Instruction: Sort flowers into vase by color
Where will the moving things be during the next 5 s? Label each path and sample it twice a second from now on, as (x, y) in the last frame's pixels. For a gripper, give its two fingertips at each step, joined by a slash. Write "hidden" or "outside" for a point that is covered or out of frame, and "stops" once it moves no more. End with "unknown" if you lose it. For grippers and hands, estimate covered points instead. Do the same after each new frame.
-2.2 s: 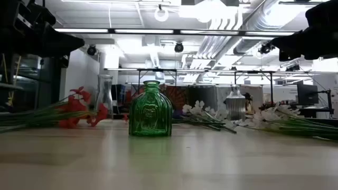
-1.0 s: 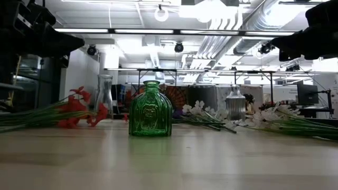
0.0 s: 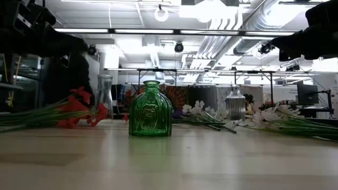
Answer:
red flower bunch: hidden hidden hidden hidden hidden hidden hidden hidden hidden (266, 76) (206, 2)
white flower bunch: (299, 123) (299, 123) (299, 123) (299, 123) (299, 123) (299, 123) (299, 123) (299, 123) (284, 124) (268, 124) (256, 124)
robot's right gripper: (273, 44)/(273, 44) outside outside outside outside outside outside outside outside outside outside

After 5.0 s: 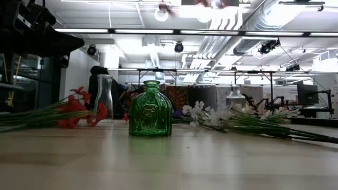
red flower bunch: (206, 2) hidden (262, 21) (244, 27) (228, 32) (235, 32) (239, 33) (236, 38) (233, 41) (232, 46) (232, 52)
robot's right gripper: outside outside (258, 47)/(258, 47) (232, 43)/(232, 43) (230, 60)/(230, 60) (235, 65)/(235, 65) (235, 66)/(235, 66) (235, 70)/(235, 70) (232, 73)/(232, 73) (233, 78)/(233, 78) (234, 82)/(234, 82)

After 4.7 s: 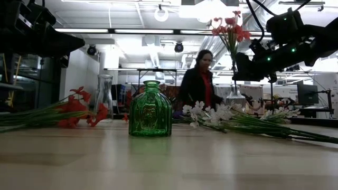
red flower bunch: (232, 49) (232, 54) (231, 57) (232, 66) stops
robot's right gripper: (233, 80)/(233, 80) (234, 84)/(234, 84) (233, 84)/(235, 85) (231, 83)/(235, 85) (236, 78)/(240, 81) (241, 68)/(244, 72) (241, 53)/(243, 59) (228, 25)/(228, 34) (189, 72)/(195, 76) (178, 108)/(184, 109) (183, 126)/(189, 126)

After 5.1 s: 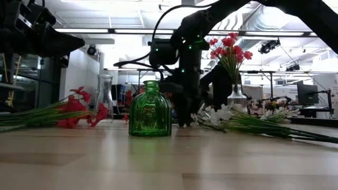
red flower bunch: (166, 117) (165, 117) (159, 98) (148, 24) hidden hidden hidden (251, 31) (246, 36) (242, 40) (238, 46)
robot's right gripper: (182, 126)/(188, 126) (181, 126)/(186, 125) (172, 118)/(172, 118) (175, 21)/(175, 21) outside (253, 22)/(253, 22) (254, 42)/(254, 42) (242, 52)/(242, 52) (240, 56)/(240, 56) (239, 56)/(239, 56) (236, 62)/(236, 62)

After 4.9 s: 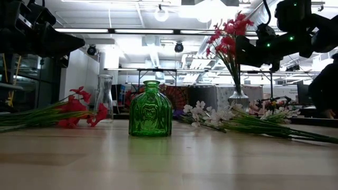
red flower bunch: (238, 45) (238, 47) (236, 48) (236, 50) (234, 57) stops
robot's left gripper: (84, 44)/(84, 44) (84, 44)/(84, 44) (84, 44)/(84, 44) (84, 44)/(84, 44) (84, 44)/(84, 44) (84, 44)/(84, 44) (84, 44)/(84, 44) (84, 44)/(84, 44) (85, 43)/(84, 42) (89, 8)/(88, 7) (5, 79)/(6, 69)
robot's right gripper: (236, 62)/(236, 62) (234, 61)/(239, 63) (231, 56)/(237, 60) (238, 48)/(245, 51) (246, 34)/(252, 39) (254, 12)/(259, 19) outside/(200, 2) (145, 12)/(149, 27) outside/(117, 2) (213, 24)/(220, 31) (252, 46)/(254, 57)

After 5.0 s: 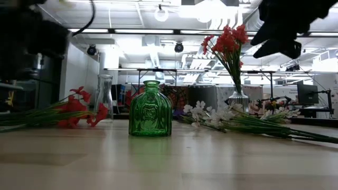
red flower bunch: (55, 112) (55, 112) (55, 112) (56, 112) (81, 68) (113, 12) hidden hidden hidden (165, 1) (166, 2)
robot's left gripper: (5, 79)/(6, 69) outside outside outside outside (77, 7)/(77, 7) outside outside outside outside outside
robot's right gripper: (252, 46)/(254, 57) (242, 38)/(245, 50) (237, 40)/(241, 52) (238, 40)/(241, 52) (235, 29)/(237, 42) outside outside outside outside outside outside

